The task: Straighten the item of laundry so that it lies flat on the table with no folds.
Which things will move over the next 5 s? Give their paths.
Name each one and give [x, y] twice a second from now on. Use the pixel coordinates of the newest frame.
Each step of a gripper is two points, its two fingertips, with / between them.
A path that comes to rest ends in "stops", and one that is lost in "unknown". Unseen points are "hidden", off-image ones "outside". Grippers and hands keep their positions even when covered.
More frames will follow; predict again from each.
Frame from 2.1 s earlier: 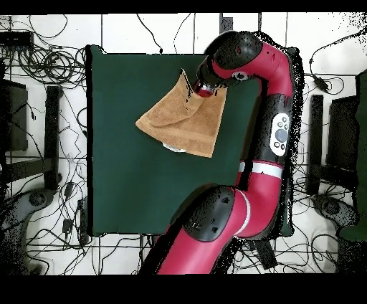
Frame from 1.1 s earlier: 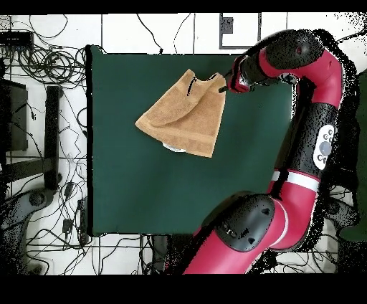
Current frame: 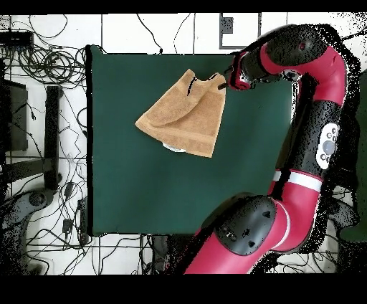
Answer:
gripper: [225, 86]/[228, 75] [218, 90]/[221, 79] [212, 92]/[214, 81] [208, 88]/[211, 77] [208, 89]/[211, 78] [211, 91]/[214, 80] [210, 89]/[214, 78] [208, 88]/[212, 77] [207, 90]/[211, 79] [207, 90]/[210, 79] [209, 85]/[209, 85]

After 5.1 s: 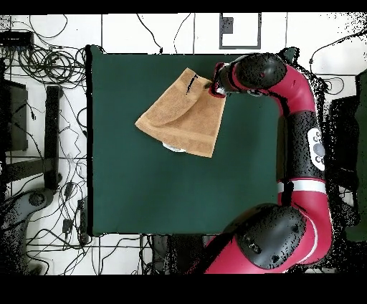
tan towel: [188, 115] [188, 115] [190, 114] [192, 113] [192, 112] [193, 111] [194, 108] [195, 108] [195, 108] stops
gripper: [209, 85]/[209, 85] [210, 88]/[210, 88] [215, 93]/[215, 93] [224, 96]/[224, 96] [225, 97]/[225, 97] [226, 95]/[226, 95] [228, 89]/[228, 89] [228, 86]/[228, 86] [227, 86]/[227, 86] [228, 90]/[228, 90] [230, 93]/[230, 93]

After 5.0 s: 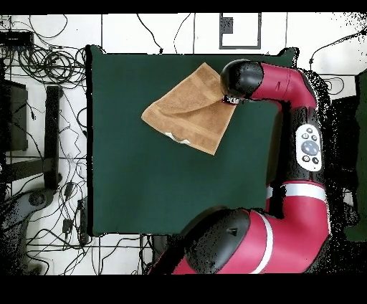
tan towel: [198, 109] [201, 105] [204, 103] [205, 103] [204, 103] [204, 103] [204, 103] [204, 103] [204, 102] [204, 101] [203, 94]
gripper: [232, 93]/[232, 93] [235, 90]/[235, 90] [241, 90]/[241, 90] [240, 91]/[240, 91] [238, 91]/[238, 91] [232, 97]/[237, 87] [230, 98]/[234, 88] [230, 98]/[234, 87] [229, 95]/[234, 84] [227, 87]/[232, 76] [220, 77]/[225, 66]

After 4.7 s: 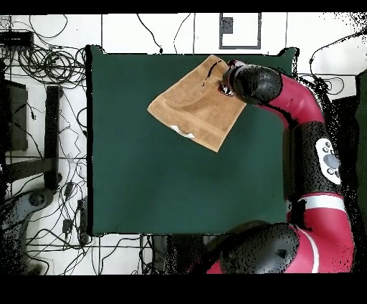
tan towel: [204, 100] [203, 90] [205, 87] stops
gripper: [224, 83]/[229, 72] [220, 72]/[226, 60] [229, 61]/[235, 48] [235, 62]/[242, 50] [236, 63]/[243, 51] [233, 67]/[240, 55] [229, 74]/[236, 62] [227, 80]/[233, 68] [225, 104]/[229, 93] [227, 117]/[230, 106] [228, 118]/[231, 108]

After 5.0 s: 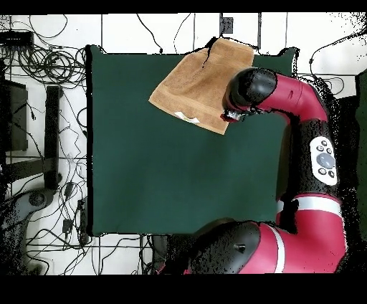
gripper: [228, 118]/[231, 108] [231, 121]/[235, 111] [233, 121]/[238, 111] [225, 121]/[229, 111] [223, 120]/[226, 110] [225, 124]/[228, 114] [224, 136]/[227, 126] [223, 135]/[226, 126] [223, 131]/[226, 122] stops

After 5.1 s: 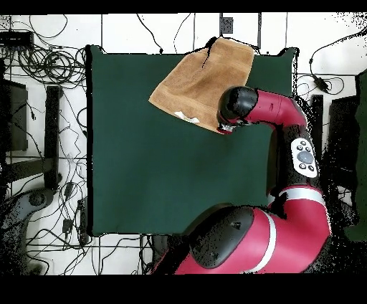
gripper: [223, 131]/[226, 121] [224, 126]/[224, 126] [224, 126]/[224, 126] [224, 131]/[224, 131] [223, 136]/[223, 136] [223, 134]/[223, 134] stops

